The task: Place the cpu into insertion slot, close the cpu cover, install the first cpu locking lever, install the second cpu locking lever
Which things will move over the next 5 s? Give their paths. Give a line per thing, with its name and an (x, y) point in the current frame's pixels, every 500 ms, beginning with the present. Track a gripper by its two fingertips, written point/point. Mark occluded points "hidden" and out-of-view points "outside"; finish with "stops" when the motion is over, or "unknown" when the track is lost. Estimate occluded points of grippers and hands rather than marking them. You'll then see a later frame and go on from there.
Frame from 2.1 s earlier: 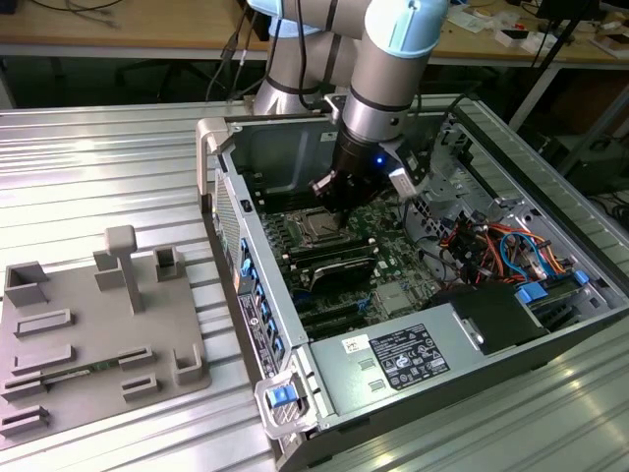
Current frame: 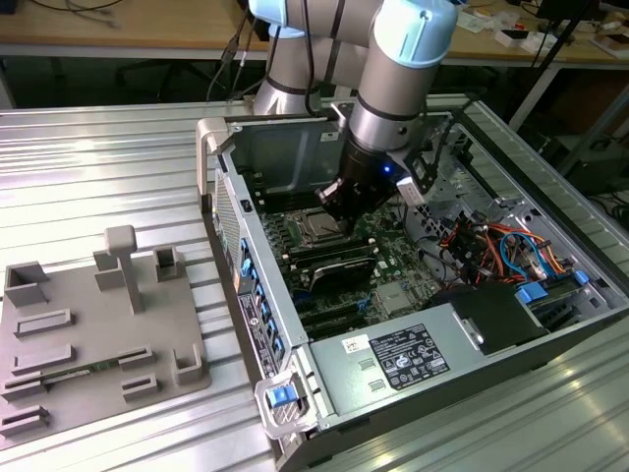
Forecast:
gripper: (348, 227)/(348, 227) (347, 230)/(347, 230) (337, 232)/(336, 232) (310, 242)/(310, 242) (308, 239)/(307, 239) stops

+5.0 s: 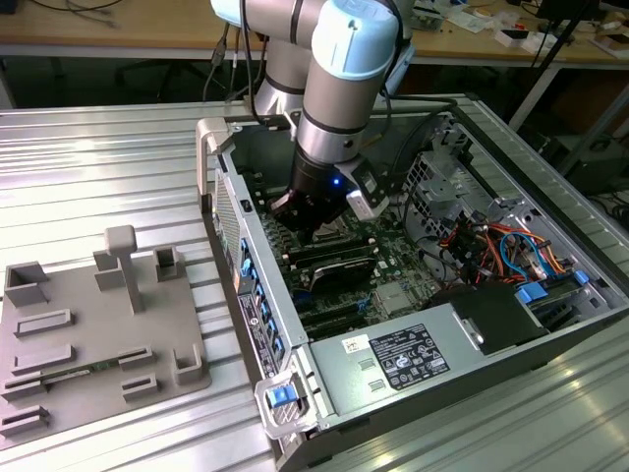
gripper: (308, 237)/(308, 237) (309, 234)/(309, 234) (317, 231)/(316, 231) (323, 227)/(323, 228) (331, 224)/(331, 225) (343, 221)/(343, 221) (352, 221)/(351, 221) (355, 225)/(355, 225) stops

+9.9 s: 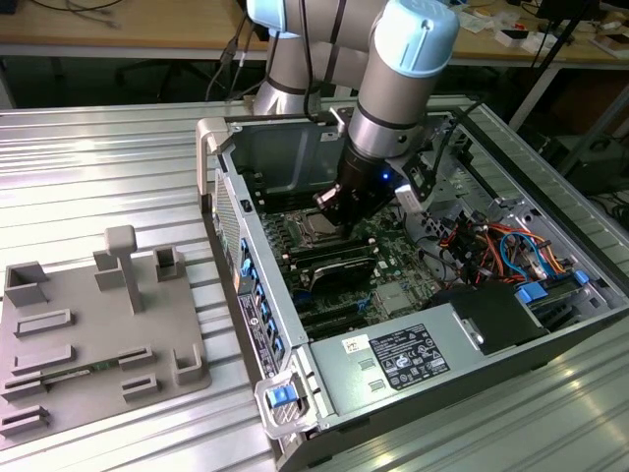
gripper: (347, 230)/(346, 230) (339, 233)/(339, 233) (334, 235)/(334, 235) (327, 238)/(327, 238) (322, 240)/(322, 240) (316, 242)/(315, 242) (313, 241)/(313, 242) stops

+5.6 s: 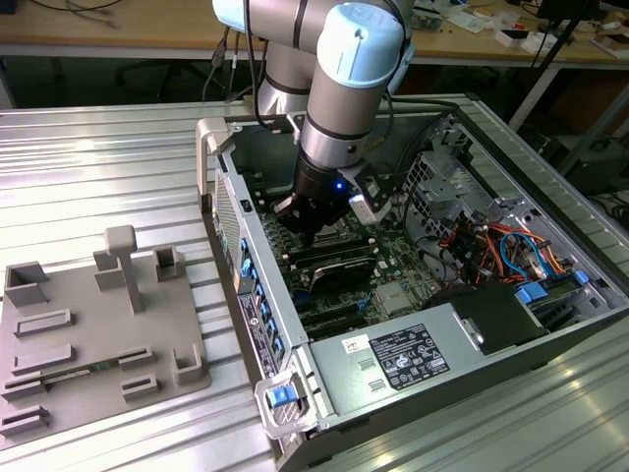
gripper: (309, 238)/(309, 238) (309, 237)/(309, 237) (309, 238)/(308, 238) (308, 238)/(308, 239) (308, 240)/(307, 240) (306, 238)/(306, 238) (306, 235)/(305, 235) (307, 230)/(307, 230) (309, 224)/(309, 224) (309, 223)/(309, 223) (311, 218)/(311, 218)

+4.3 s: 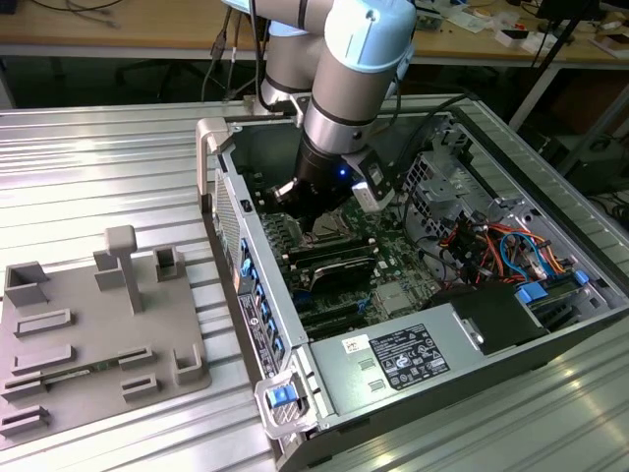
gripper: (309, 223)/(309, 223) (309, 223)/(309, 223) (314, 211)/(313, 211) (328, 209)/(328, 209) (338, 212)/(337, 212) (341, 220)/(341, 220) (333, 223)/(333, 223) (332, 224)/(332, 224) (331, 227)/(330, 227) (327, 230)/(327, 230) (324, 232)/(324, 232)

